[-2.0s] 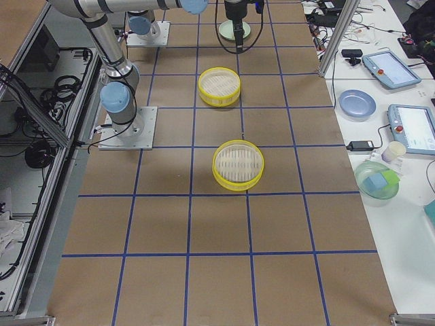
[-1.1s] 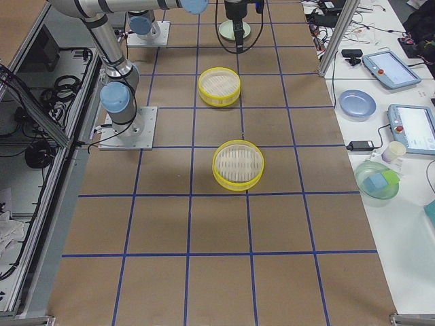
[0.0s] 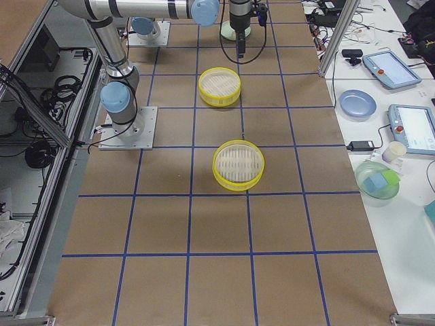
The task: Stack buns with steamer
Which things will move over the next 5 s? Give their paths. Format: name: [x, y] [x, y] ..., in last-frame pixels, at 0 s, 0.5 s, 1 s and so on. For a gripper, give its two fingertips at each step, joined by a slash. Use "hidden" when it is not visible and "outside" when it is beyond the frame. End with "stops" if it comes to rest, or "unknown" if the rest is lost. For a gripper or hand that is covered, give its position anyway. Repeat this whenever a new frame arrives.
yellow steamer tray: [238, 165] [238, 165] [238, 165] [238, 165] [239, 164] [240, 161] [238, 137] [236, 112] [234, 93] [233, 88] [231, 83]
white bun: [234, 35] hidden [234, 35] [234, 35] [236, 30] [241, 21] hidden hidden hidden hidden hidden
robot's left gripper: [232, 15]/[241, 23] [234, 26]/[243, 33] [233, 33]/[239, 38] [234, 37]/[234, 37] [240, 26]/[241, 27] [242, 20]/[243, 20] [238, 36]/[239, 37] [227, 59]/[228, 59] [220, 68]/[221, 68] [219, 62]/[227, 67] [222, 54]/[232, 60]
robot's right gripper: [239, 43]/[241, 58] [246, 78]/[249, 94] [254, 134]/[262, 151] [251, 170]/[261, 187] [251, 183]/[255, 189] [253, 182]/[254, 183] [253, 148]/[254, 149] [247, 119]/[247, 120] [240, 108]/[240, 109] [238, 104]/[238, 105] [235, 100]/[235, 101]

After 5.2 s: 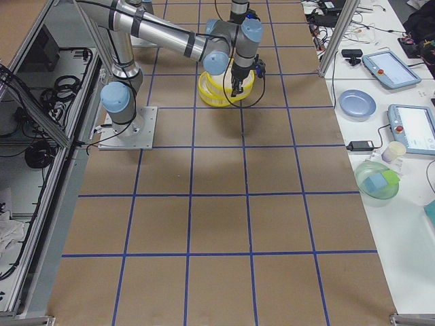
yellow steamer tray: [230, 81] [227, 80] [223, 79] [221, 77] stops
brown bun: hidden hidden hidden hidden hidden hidden hidden hidden hidden [243, 25] [229, 41]
robot's left gripper: [230, 44]/[238, 51] [244, 18]/[248, 26] [240, 14]/[243, 22] [235, 21]/[234, 29] [244, 25]/[239, 32] [245, 30]/[239, 36] [243, 32]/[238, 37] [243, 32]/[242, 34] [248, 20]/[248, 21] [245, 26]/[246, 27] [227, 47]/[228, 48]
robot's right gripper: [233, 95]/[233, 96] [227, 90]/[227, 91] [227, 92]/[228, 93] [228, 90]/[228, 91] [228, 90]/[228, 91] [228, 91]/[228, 92] [226, 91]/[228, 94] [233, 72]/[238, 84] [236, 37]/[237, 51] [231, 29]/[230, 43] [224, 32]/[224, 45]

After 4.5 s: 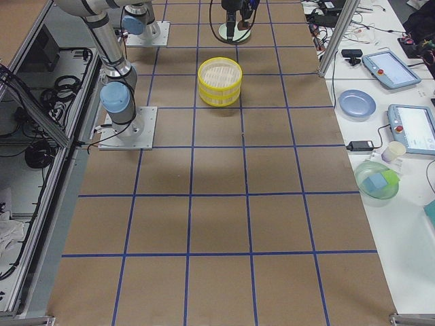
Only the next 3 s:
brown bun: [243, 25] [229, 42] [219, 55] [218, 64] stops
robot's left gripper: [244, 27]/[245, 28] [227, 48]/[227, 49] [219, 55]/[220, 56] [216, 51]/[223, 57] [225, 41]/[230, 47] [241, 16]/[244, 23] outside/[238, 2]

